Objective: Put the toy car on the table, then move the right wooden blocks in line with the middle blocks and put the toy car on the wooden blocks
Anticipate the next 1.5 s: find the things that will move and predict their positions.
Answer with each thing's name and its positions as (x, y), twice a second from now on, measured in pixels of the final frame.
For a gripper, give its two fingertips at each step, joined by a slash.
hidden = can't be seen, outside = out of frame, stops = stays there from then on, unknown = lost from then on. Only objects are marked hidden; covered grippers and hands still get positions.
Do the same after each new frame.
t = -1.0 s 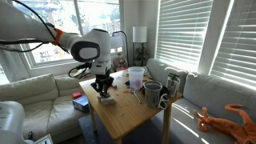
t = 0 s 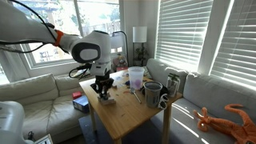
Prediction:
gripper: (102, 97)/(106, 95) (99, 97)/(108, 94) (101, 95)/(113, 88) (106, 91)/(113, 81)

